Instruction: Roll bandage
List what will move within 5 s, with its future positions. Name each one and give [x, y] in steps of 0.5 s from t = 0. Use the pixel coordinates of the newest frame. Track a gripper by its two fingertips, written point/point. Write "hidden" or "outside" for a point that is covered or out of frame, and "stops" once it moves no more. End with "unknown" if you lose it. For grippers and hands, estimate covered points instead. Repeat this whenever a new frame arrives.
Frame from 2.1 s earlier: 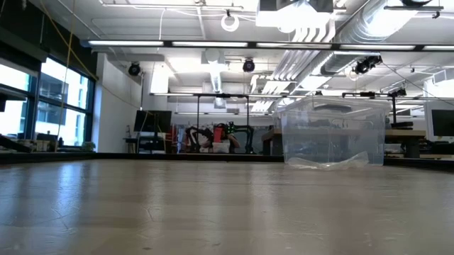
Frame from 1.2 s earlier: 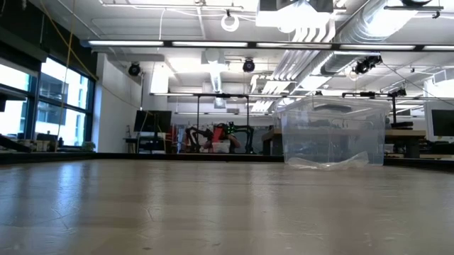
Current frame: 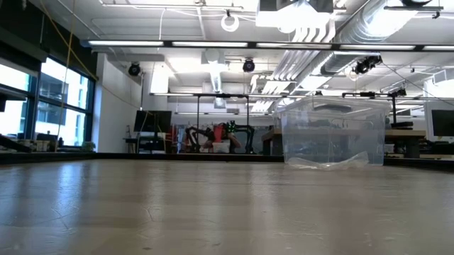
green bandage roll: hidden hidden hidden hidden hidden hidden [362, 107] [387, 164] stops
clear plastic bag: [328, 162] [328, 162] [328, 162] [328, 162] [328, 162] [328, 162] [328, 162] [328, 162] [317, 162] [306, 161] [297, 161]
right gripper: outside outside outside outside outside outside [356, 125]/[350, 119] [365, 125]/[360, 128] [344, 129]/[340, 128] [324, 132]/[319, 129] [309, 141]/[304, 135]

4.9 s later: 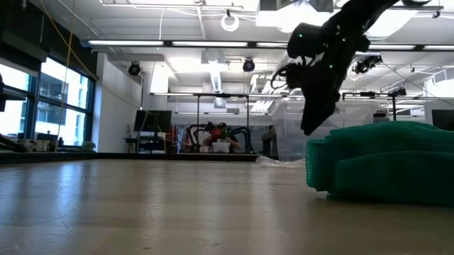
clear plastic bag: [297, 161] [281, 162] [214, 168] [211, 169] [211, 169] [214, 165] [217, 115] [221, 54] [226, 6] [238, 11] [240, 11]
left gripper: outside outside outside [181, 36]/[145, 33] [250, 126]/[233, 132] [250, 150]/[244, 154] outside outside outside outside outside
right gripper: [307, 135]/[302, 129] [301, 149]/[308, 145] [252, 118]/[295, 113] [315, 112]/[305, 98] [346, 56]/[335, 39] [352, 46]/[343, 28] outside outside outside outside outside

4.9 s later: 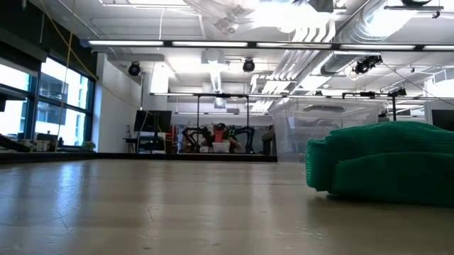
clear plastic bag: [238, 8] [248, 20] [238, 6] [230, 4] [223, 2] [225, 2] [224, 2] [231, 2] [242, 2] hidden hidden

